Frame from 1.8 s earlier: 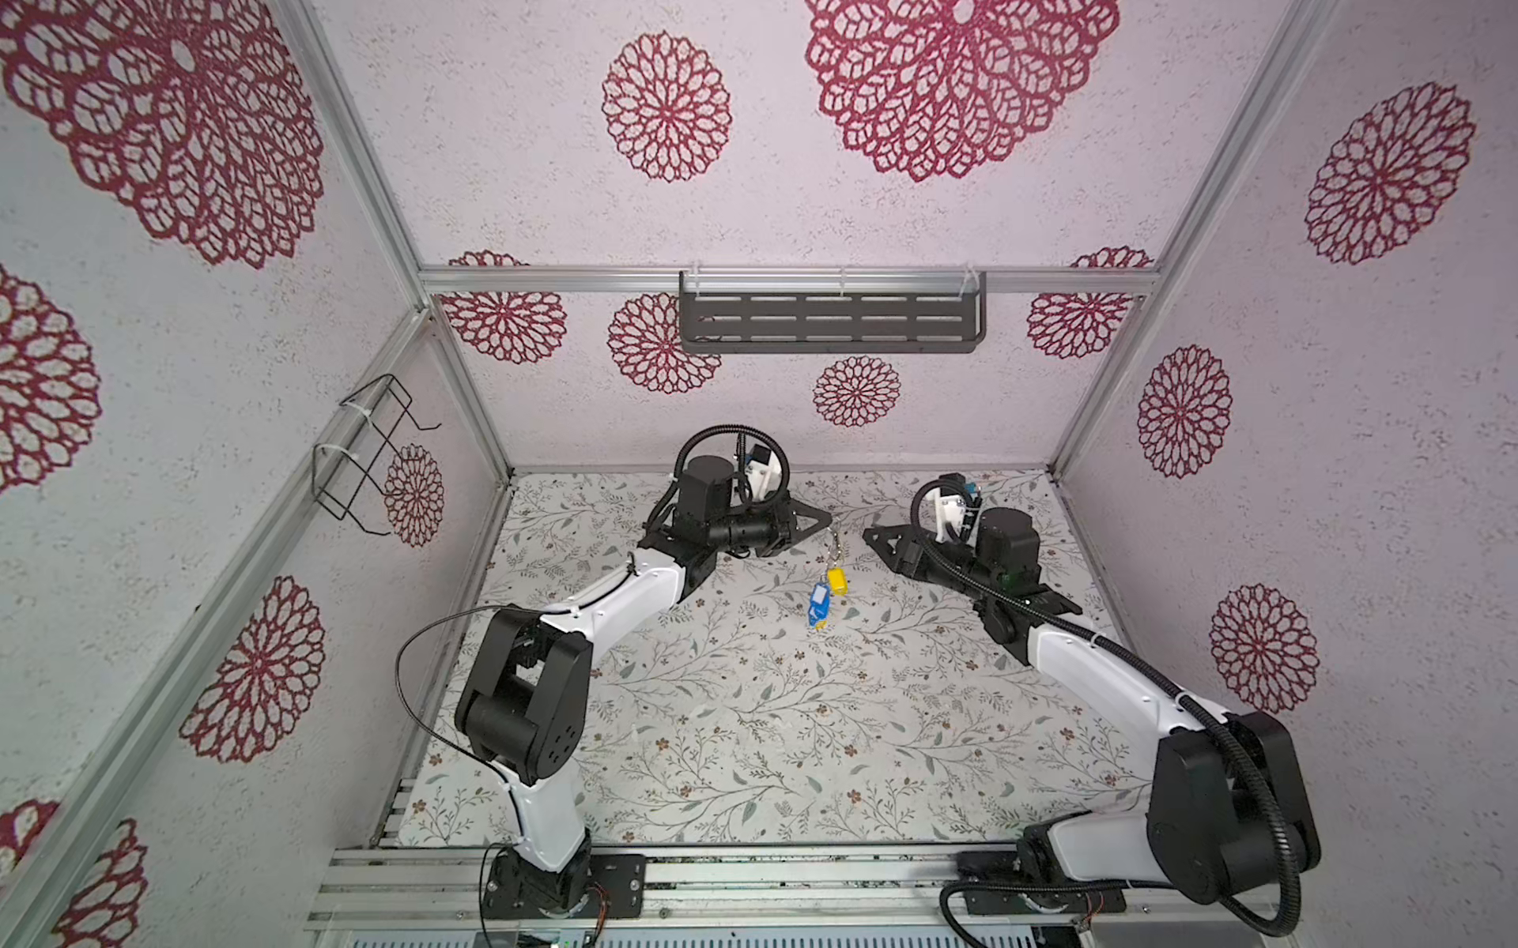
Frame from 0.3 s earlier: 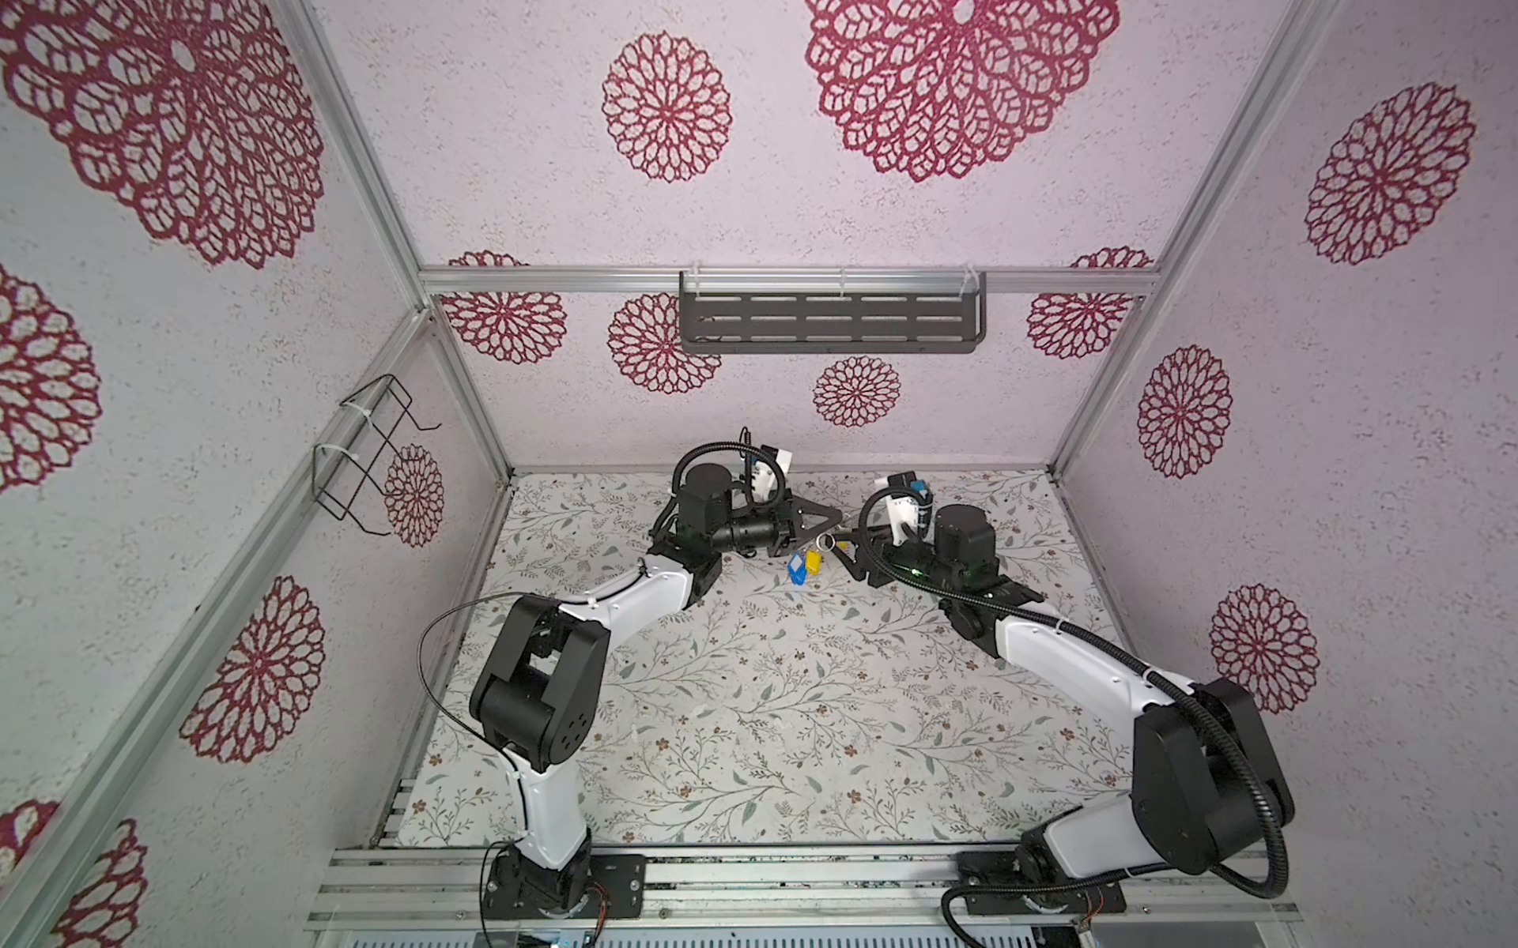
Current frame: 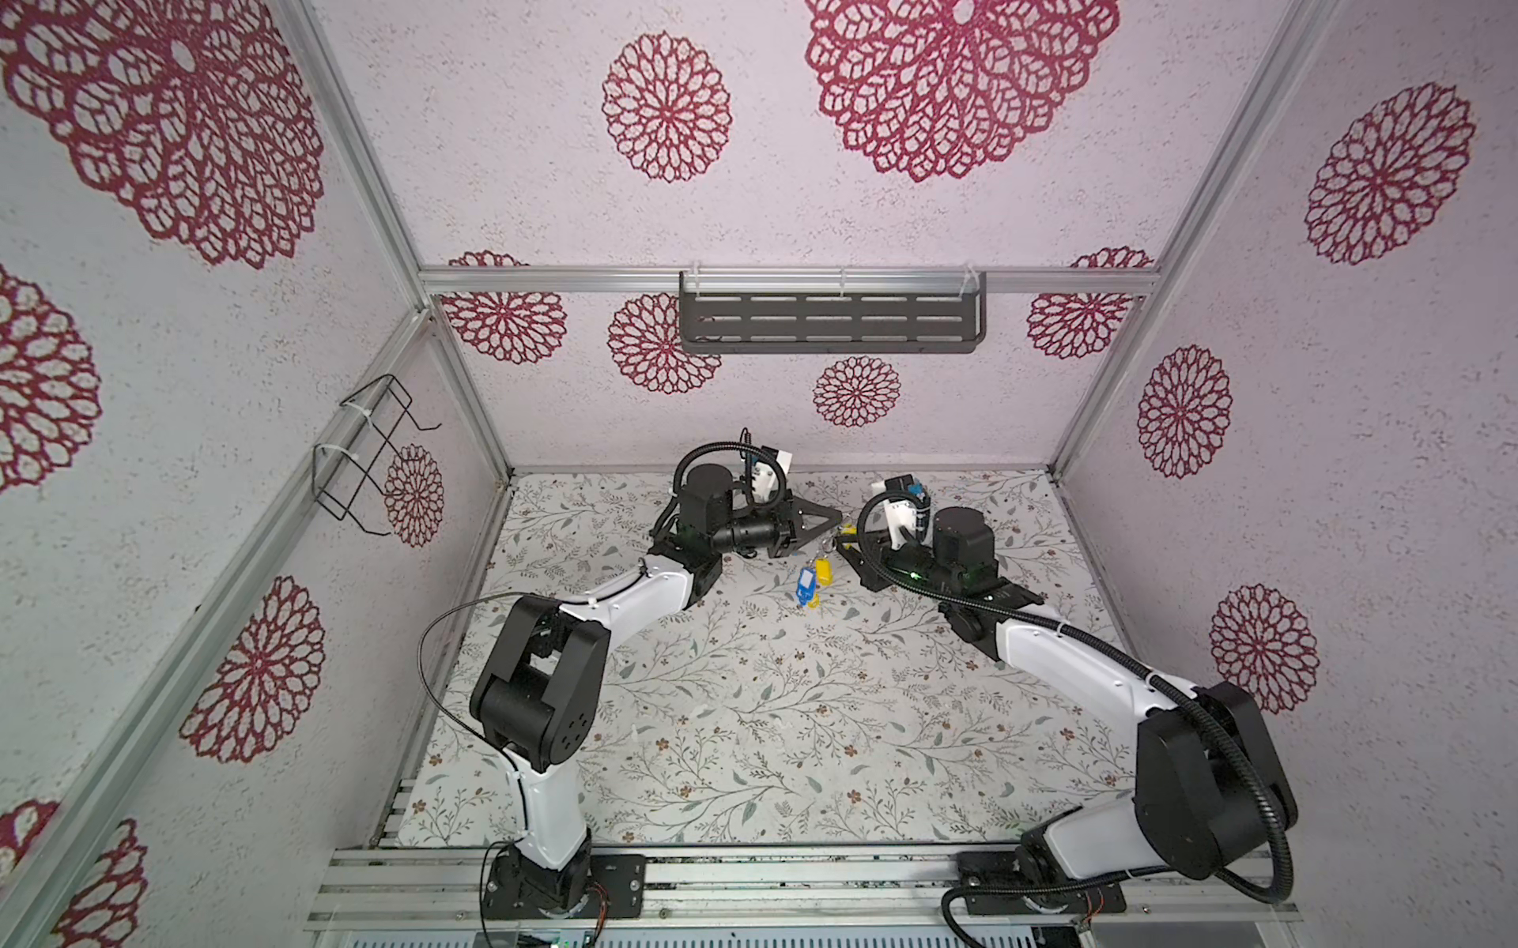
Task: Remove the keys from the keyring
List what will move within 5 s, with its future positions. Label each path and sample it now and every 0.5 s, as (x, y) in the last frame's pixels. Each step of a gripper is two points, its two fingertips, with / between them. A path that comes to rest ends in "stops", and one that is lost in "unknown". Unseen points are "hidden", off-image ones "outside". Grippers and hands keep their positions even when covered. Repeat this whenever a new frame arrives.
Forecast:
large metal keyring with blue and yellow tagged keys: (821, 557) (840, 569) (849, 576) (847, 576) (840, 569) (831, 560) stops
robot's right gripper: (835, 541)/(840, 539) (852, 557)/(854, 556) (866, 561)/(888, 556) (871, 561)/(893, 556) (900, 517)/(910, 516) (859, 538)/(861, 537) (844, 550)/(847, 549) (835, 548)/(852, 543) (838, 564)/(857, 559) (832, 553)/(858, 545) (826, 534)/(851, 527)

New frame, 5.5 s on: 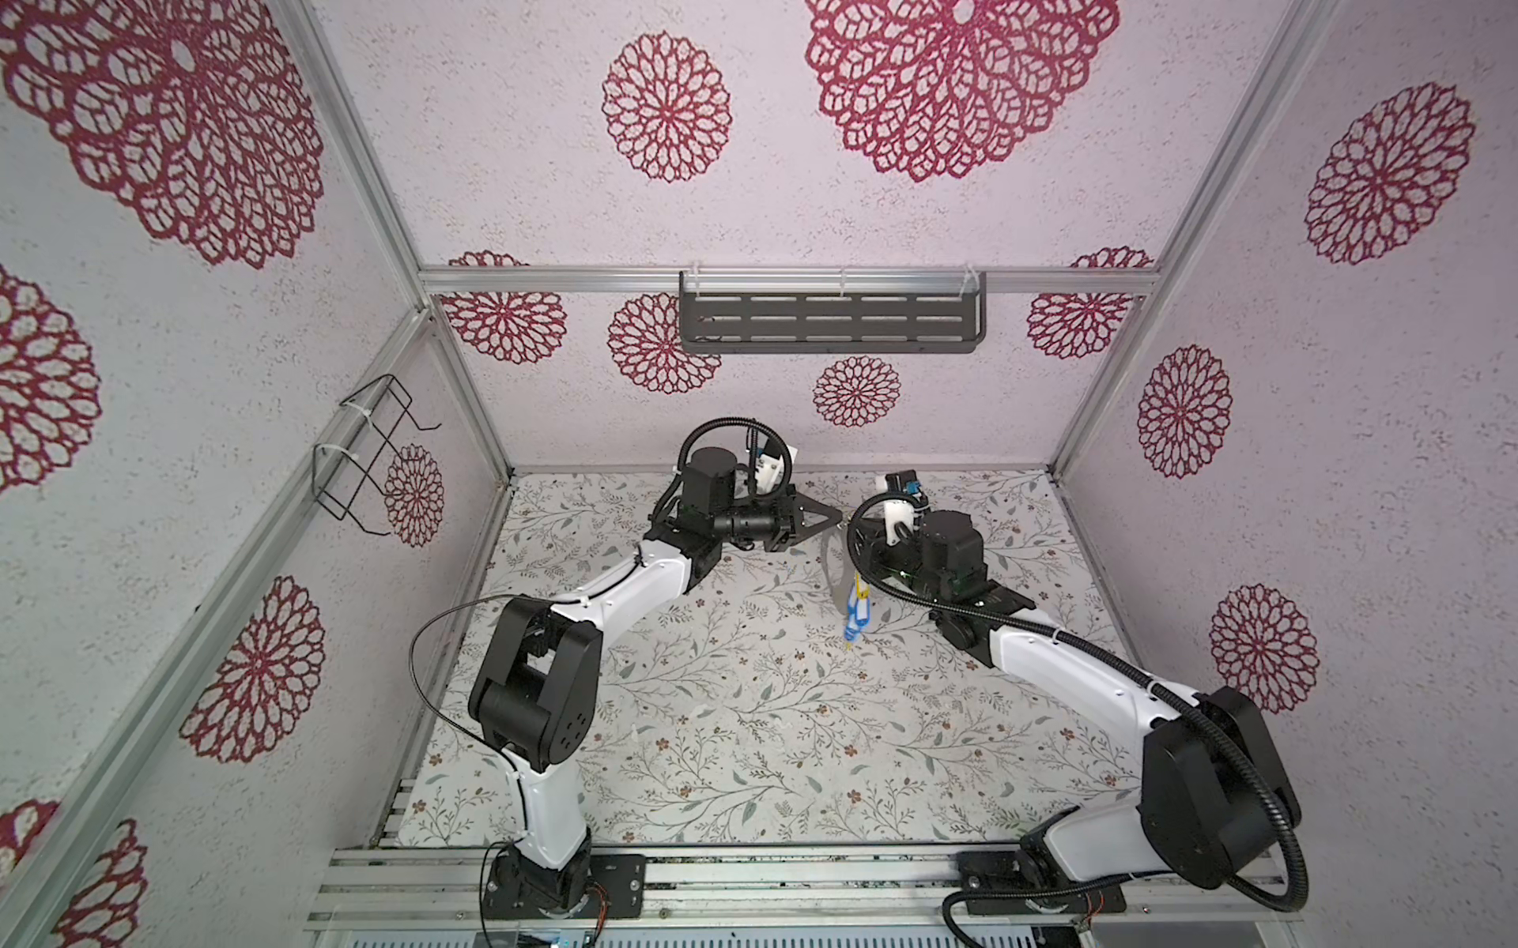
large metal keyring with blue and yellow tagged keys: (847, 571) (832, 550) (823, 559) (845, 561) (848, 581) (852, 584) (847, 591) (855, 604) (835, 590) (781, 591) (732, 632)
robot's left gripper: (841, 518)/(841, 518) (842, 517)/(842, 517) (842, 517)/(843, 517) (840, 515)/(840, 514) (844, 527)/(844, 527) (844, 536)/(845, 536) (839, 533)/(839, 533) (831, 524)/(831, 524) (775, 510)/(777, 510) (669, 535)/(676, 532) (638, 543)/(644, 539)
robot's right gripper: (849, 524)/(857, 522) (850, 555)/(878, 546) (836, 542)/(867, 532) (835, 524)/(847, 519) (855, 542)/(858, 541) (857, 556)/(860, 556) (850, 564)/(852, 563) (848, 561)/(850, 560) (834, 552)/(836, 551) (758, 545)/(760, 544) (785, 675)/(786, 673)

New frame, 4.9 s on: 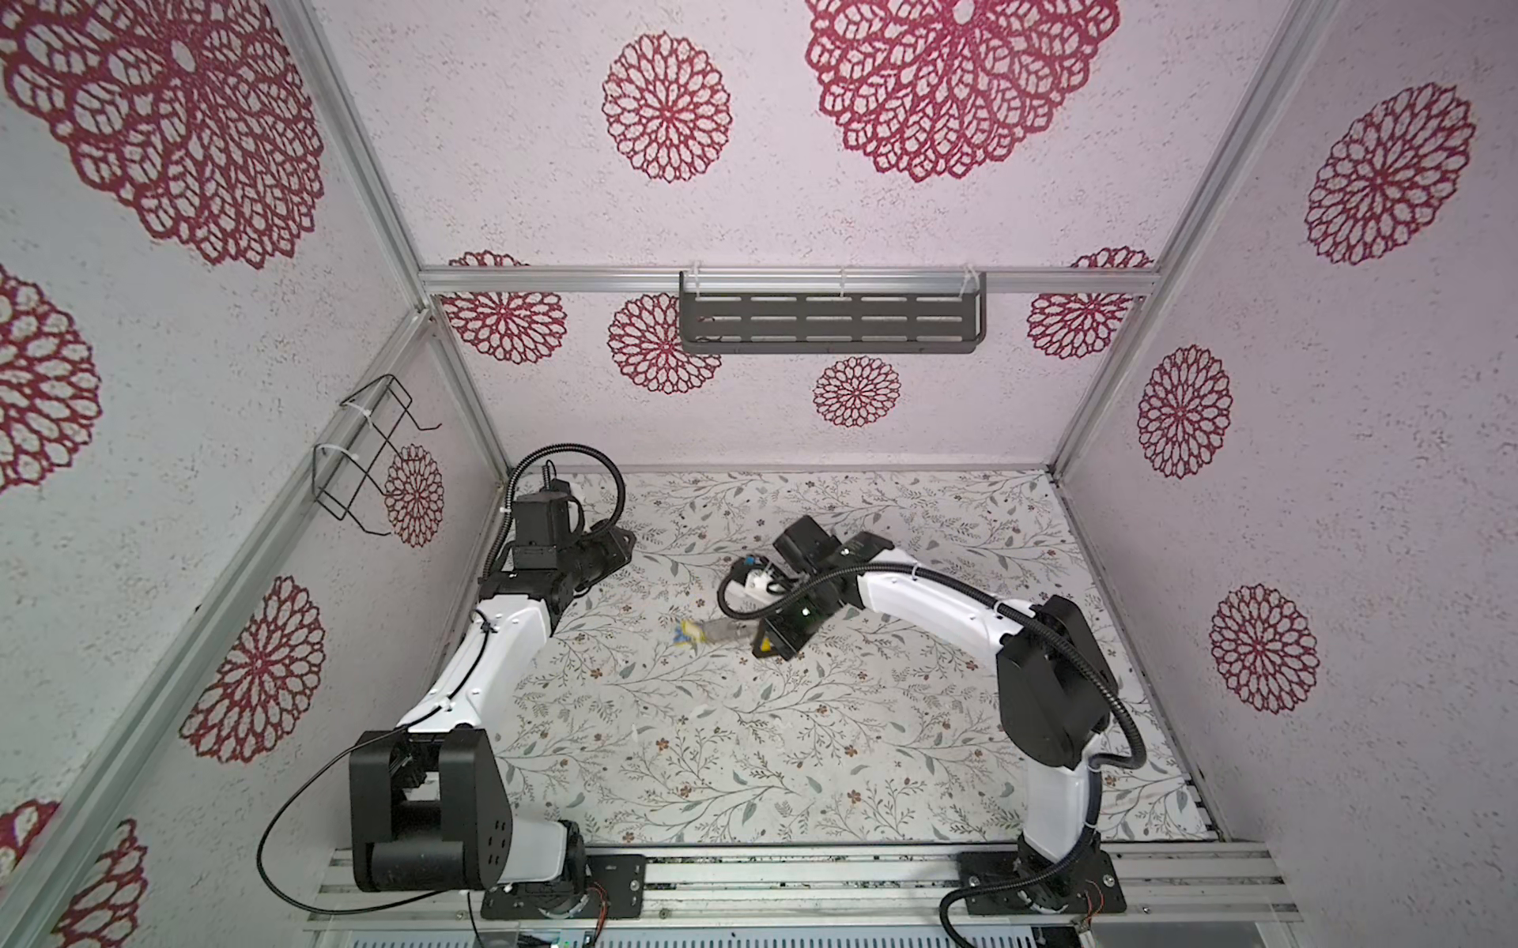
large metal keyring with blue and yellow tagged keys: (721, 630) (766, 638) (768, 638) (769, 638) (771, 638) (771, 636) (776, 634) stops
robot's left gripper: (627, 543)/(635, 538) (728, 568)/(736, 566) (776, 614)/(791, 620) (806, 615)/(813, 619) (809, 622)/(817, 626) (812, 624)/(813, 624) (796, 615)/(796, 615) (793, 600)/(797, 603) (810, 614)/(818, 620) (809, 611)/(822, 620) (822, 608)/(822, 609)
robot's right gripper: (757, 651)/(758, 650) (816, 640)/(817, 639) (817, 633)/(819, 632) (814, 634)/(816, 633) (813, 631)/(815, 630) (814, 630)/(816, 629) (815, 628)/(817, 627) (816, 622)/(818, 621) stops

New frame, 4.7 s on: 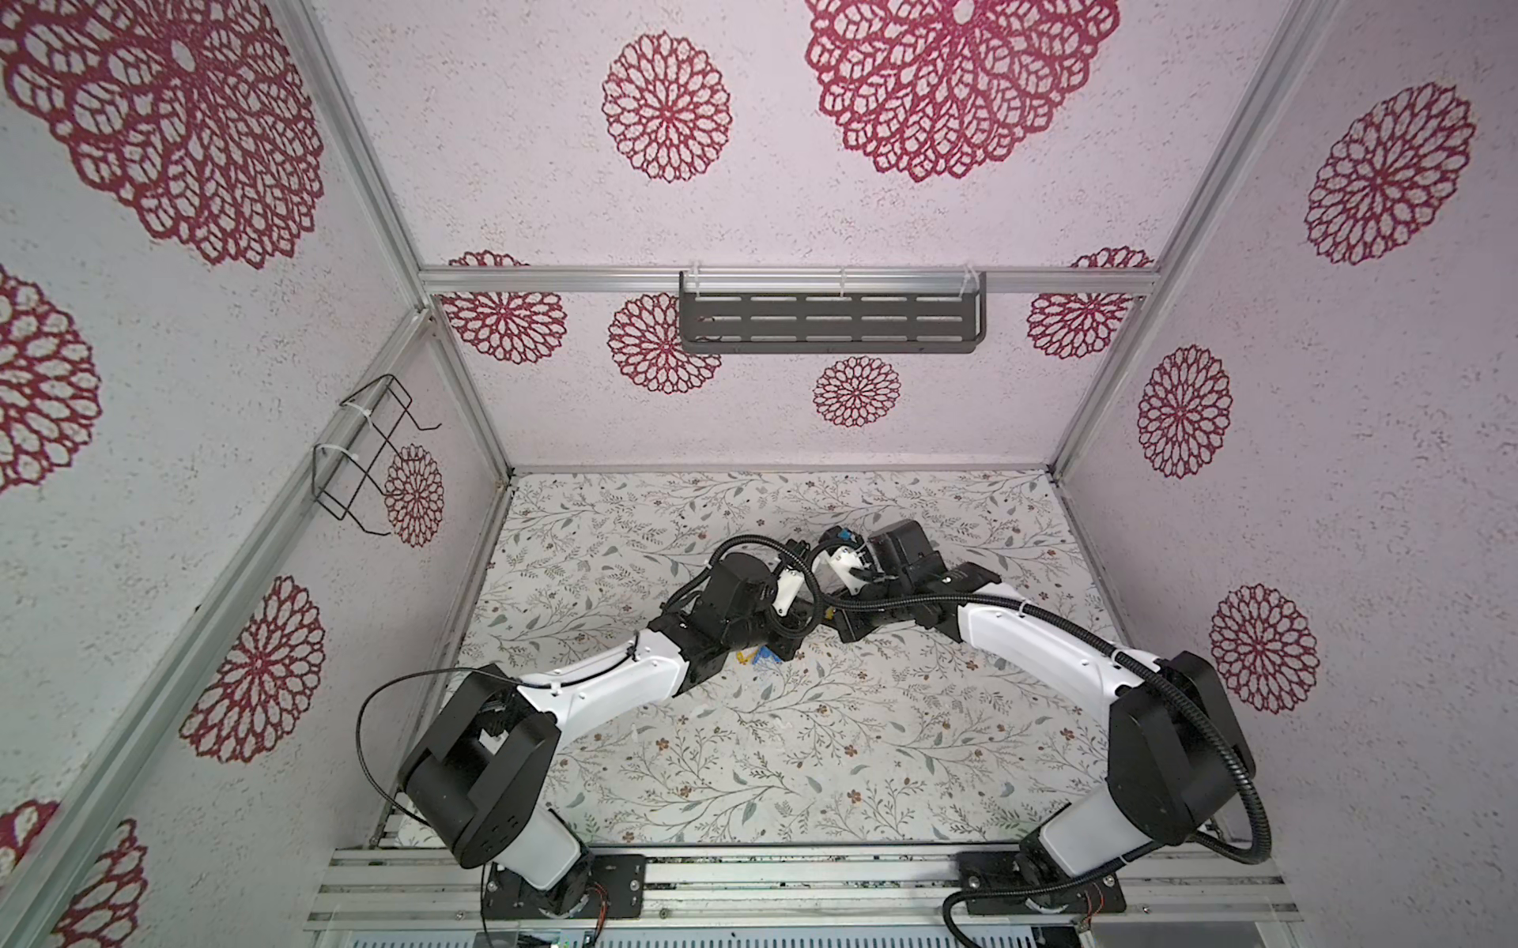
large metal keyring with blue and yellow tagged keys: (780, 628) (782, 624) (810, 627) (844, 638) (830, 630) (807, 604) (803, 610) (828, 610) (834, 595) (824, 570) (788, 537)
robot's left gripper: (813, 610)/(823, 617) (821, 610)/(821, 610) (802, 603)/(802, 603) (812, 599)/(820, 605) (799, 595)/(811, 605) (775, 576)/(787, 585) (784, 556)/(796, 569) (784, 552)/(798, 565) (792, 568)/(809, 587) (747, 582)/(769, 596) (710, 580)/(734, 589)
robot's right gripper: (814, 618)/(816, 617) (819, 618)/(821, 617) (825, 607)/(827, 606) (824, 608)/(826, 607) (824, 594)/(826, 593) (803, 583)/(804, 583) (804, 587)/(805, 587) (820, 582)/(821, 582) (843, 573)/(845, 572) (819, 518)/(821, 517) (787, 543)/(789, 542)

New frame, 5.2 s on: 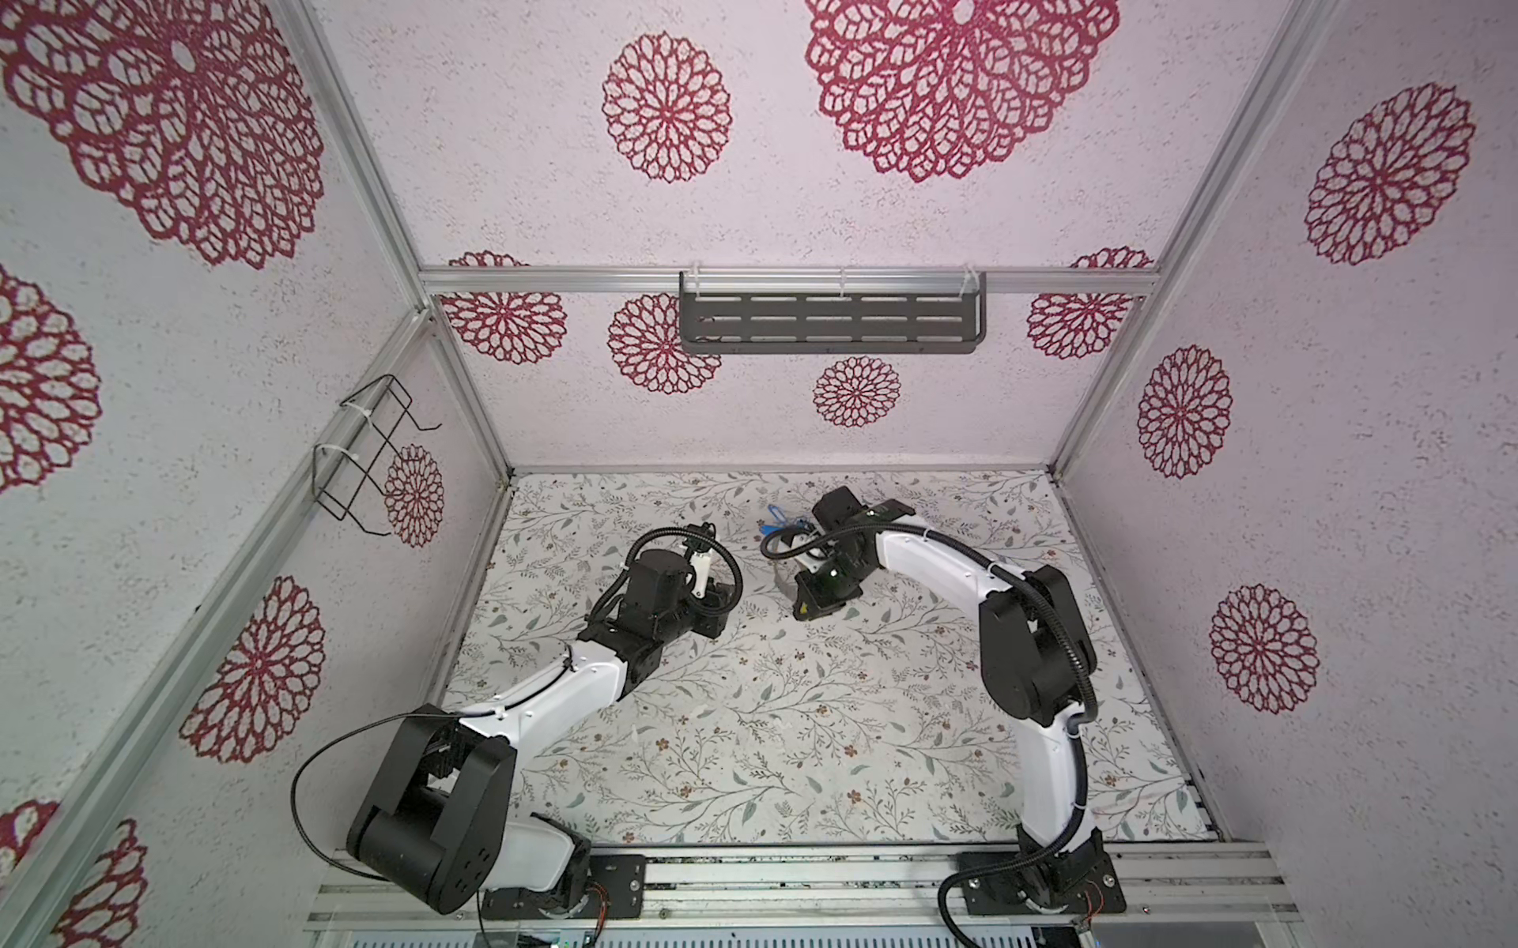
large metal keyring with blue and yellow tagged keys: (790, 562) (827, 578) (863, 595) (855, 596) (807, 602) (777, 607) stops
robot's left gripper: (713, 583)/(737, 591) (732, 588)/(752, 595) (758, 562)/(777, 569) (747, 587)/(767, 595) (739, 616)/(758, 627) (790, 562)/(802, 573) (811, 601)/(817, 606) (813, 613)/(818, 617) (813, 614)/(819, 619) (819, 618)/(819, 618) (810, 598)/(811, 598)
robot's right gripper: (796, 615)/(798, 614) (844, 663)/(846, 663) (884, 630)/(929, 631) (884, 590)/(922, 605) (800, 556)/(826, 564) (854, 544)/(875, 552) (894, 598)/(911, 604) (902, 595)/(919, 601) stops

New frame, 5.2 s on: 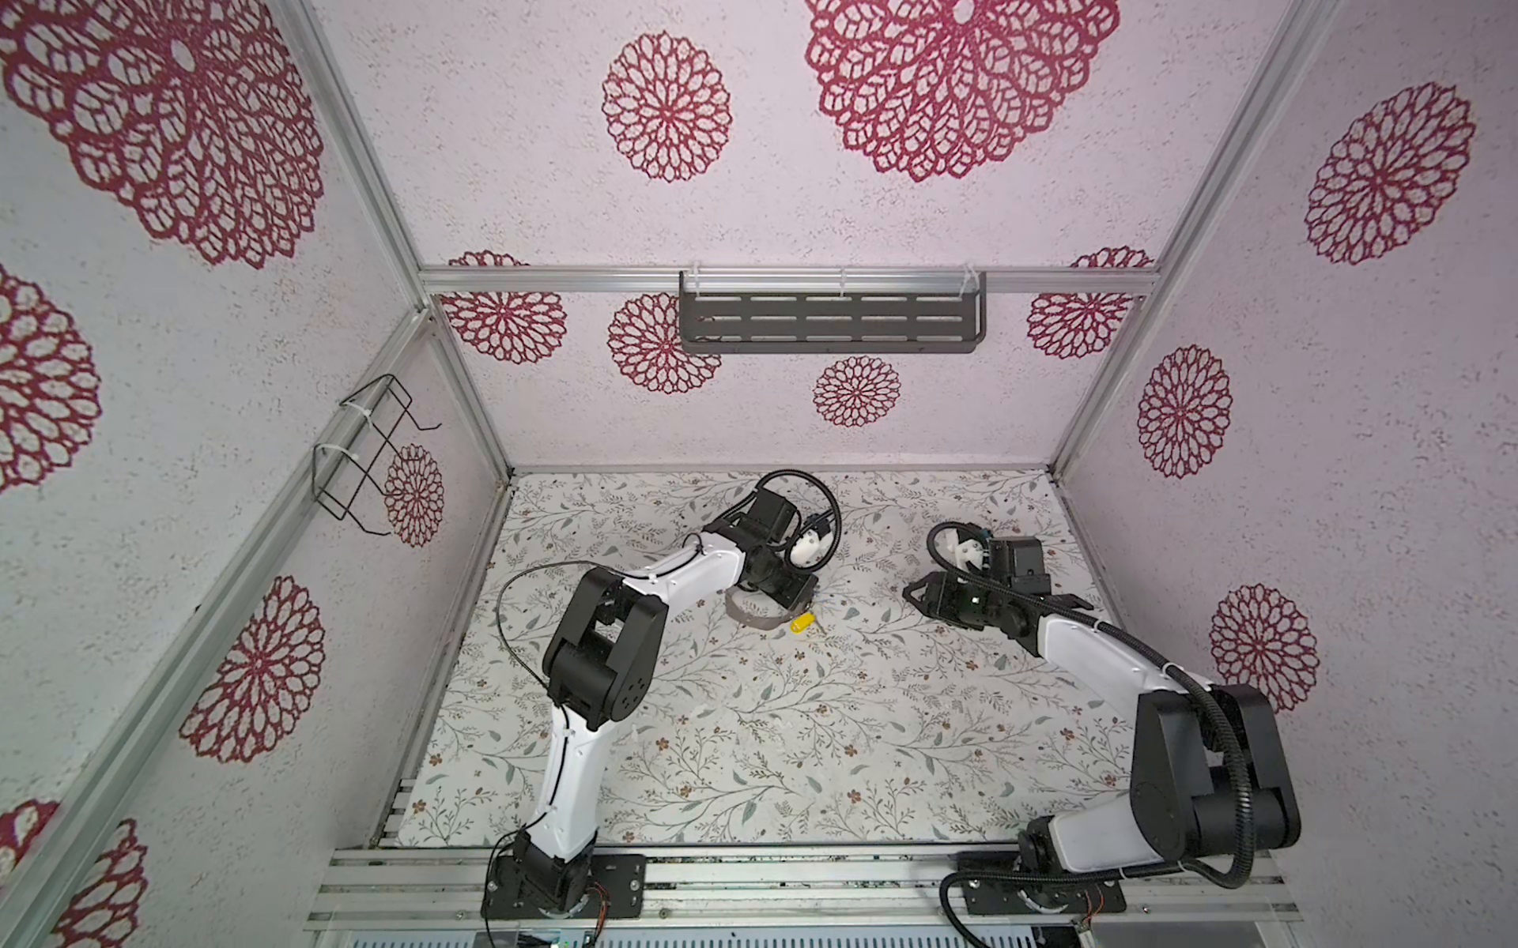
large metal keyring with blue and yellow tagged keys: (766, 595) (764, 602) (761, 600) (757, 597) (759, 598) (759, 600) (761, 597) (771, 583) (809, 552) (809, 533) (837, 543)
robot's left gripper: (811, 596)/(811, 596) (807, 612)/(808, 612) (792, 607)/(806, 616) (790, 615)/(798, 624) (791, 623)/(795, 632) (795, 620)/(800, 629) (802, 624)/(802, 625) (802, 598)/(802, 599) (821, 497)/(822, 498) (837, 490)/(838, 490) (845, 485)/(845, 486)
robot's right gripper: (905, 593)/(922, 599) (905, 593)/(921, 599) (905, 592)/(921, 599) (903, 594)/(919, 600) (902, 595)/(917, 601) (902, 595)/(917, 602) (901, 597)/(917, 603) (900, 589)/(915, 594) (894, 502)/(899, 501) (866, 490)/(869, 489) (854, 487)/(857, 487)

